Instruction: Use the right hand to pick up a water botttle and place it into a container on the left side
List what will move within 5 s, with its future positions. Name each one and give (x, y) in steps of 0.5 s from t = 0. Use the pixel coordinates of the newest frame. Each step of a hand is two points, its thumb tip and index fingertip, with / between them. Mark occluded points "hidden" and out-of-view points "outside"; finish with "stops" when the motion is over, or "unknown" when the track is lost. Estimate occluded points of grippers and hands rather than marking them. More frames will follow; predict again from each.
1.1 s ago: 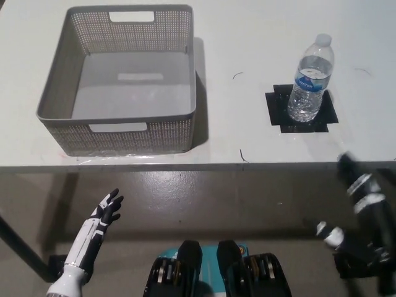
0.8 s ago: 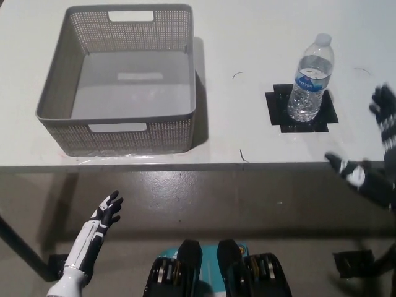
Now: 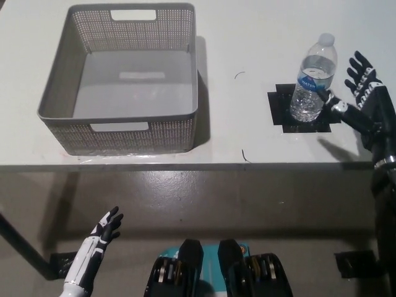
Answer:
clear water bottle with blue label: (312, 80) (312, 80) (311, 77) (287, 66) (280, 24) (187, 3) (135, 21) (147, 60) (148, 93) (144, 94) (144, 94)
left robot hand: (112, 220)/(118, 207) (113, 218)/(118, 206) (113, 218)/(118, 205) (113, 218)/(119, 205) (114, 217)/(120, 204) (115, 214)/(121, 201) (115, 212)/(122, 200) (117, 208)/(123, 196) stops
right robot hand: (318, 92)/(356, 52) (299, 81)/(338, 52) (289, 79)/(327, 62) (270, 71)/(291, 62) (262, 34)/(285, 24) (171, 2)/(198, 0) (116, 19)/(140, 8) (128, 64)/(150, 38) (116, 72)/(143, 30) (128, 29)/(165, 0) (184, 42)/(234, 23)

